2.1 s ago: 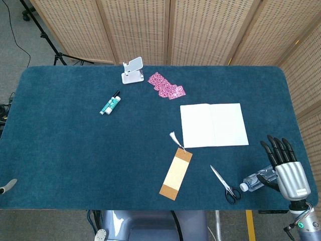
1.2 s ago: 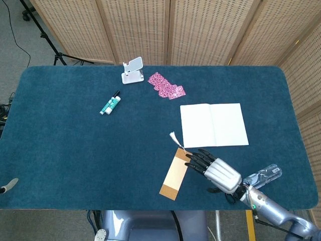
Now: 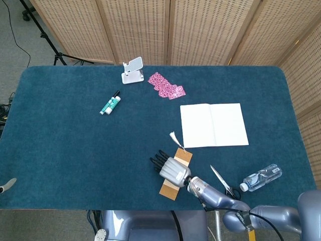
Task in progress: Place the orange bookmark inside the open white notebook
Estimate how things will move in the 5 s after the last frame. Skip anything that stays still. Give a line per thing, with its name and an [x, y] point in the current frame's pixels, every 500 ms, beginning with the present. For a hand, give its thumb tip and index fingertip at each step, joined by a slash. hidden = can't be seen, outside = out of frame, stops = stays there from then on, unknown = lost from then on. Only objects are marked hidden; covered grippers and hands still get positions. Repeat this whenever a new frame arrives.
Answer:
orange tasseled bookmark: [176, 174] [176, 174] [176, 174] [176, 174] [176, 174] [177, 175] [177, 172] [176, 148] [191, 115] [208, 110] [216, 118]
left hand: [16, 179]/[0, 144] [16, 179]/[0, 144] [17, 179]/[0, 144] [19, 179]/[0, 143] [20, 180]/[1, 143] [20, 180]/[1, 143] [20, 180]/[1, 143] [20, 179]/[3, 143] [23, 176]/[7, 141] [27, 173]/[11, 139] [30, 174]/[15, 138]
right hand: [170, 177]/[154, 168] [174, 176]/[158, 167] [179, 176]/[164, 168] [181, 175]/[167, 169] [181, 175]/[167, 169] [180, 175]/[167, 168] [178, 172]/[165, 165] [176, 153]/[162, 145] [188, 121]/[175, 114] [205, 115]/[193, 109] [213, 123]/[201, 119]

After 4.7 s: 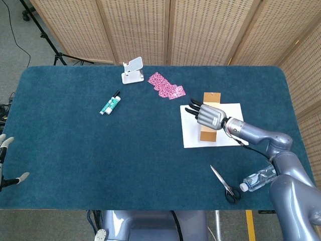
orange tasseled bookmark: [210, 117] [219, 119] [224, 120] [220, 117] [214, 120] stops
left hand: [28, 173]/[13, 138] [31, 174]/[17, 139] [33, 174]/[19, 139] [34, 174]/[20, 139] [34, 175]/[21, 139] [34, 175]/[21, 140] [35, 176]/[23, 140] [33, 178]/[21, 142] [30, 179]/[17, 142] [31, 179]/[18, 142] [32, 179]/[20, 143]
right hand: [208, 122]/[196, 117] [217, 125]/[205, 121] [220, 126]/[209, 122] [220, 125]/[210, 120] [221, 124]/[210, 117] [223, 121]/[209, 110] [223, 130]/[207, 115] [217, 141]/[202, 127] [212, 146]/[200, 135] [217, 149]/[205, 137] [222, 152]/[210, 140]

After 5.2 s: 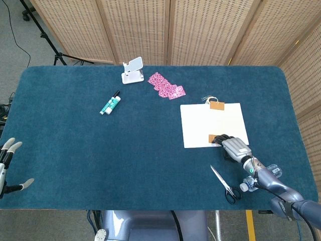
orange tasseled bookmark: [217, 123] [225, 122] [227, 123] [225, 124] stops
right hand: [225, 154]/[213, 142] [235, 153]/[223, 142] [237, 155]/[225, 144] [233, 155]/[221, 145] [230, 151]/[217, 141] [230, 136]/[219, 123] [231, 129]/[222, 114] [230, 127]/[223, 113] [230, 127]/[223, 112] [229, 128]/[223, 114] [227, 128]/[220, 114]

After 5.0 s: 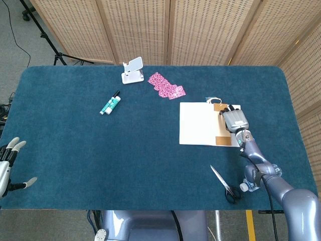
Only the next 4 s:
left hand: [36, 178]/[25, 142] [36, 178]/[25, 142] [37, 178]/[26, 142] [36, 178]/[25, 142] [35, 178]/[24, 142] [36, 179]/[25, 142] [36, 179]/[25, 142] [35, 179]/[24, 143] [29, 179]/[13, 143]
right hand: [227, 128]/[220, 114] [224, 128]/[218, 113] [223, 128]/[216, 113] [222, 129]/[216, 114] [222, 130]/[216, 115] [221, 129]/[216, 114] [220, 128]/[214, 112] [223, 125]/[215, 107] [240, 142]/[238, 112]

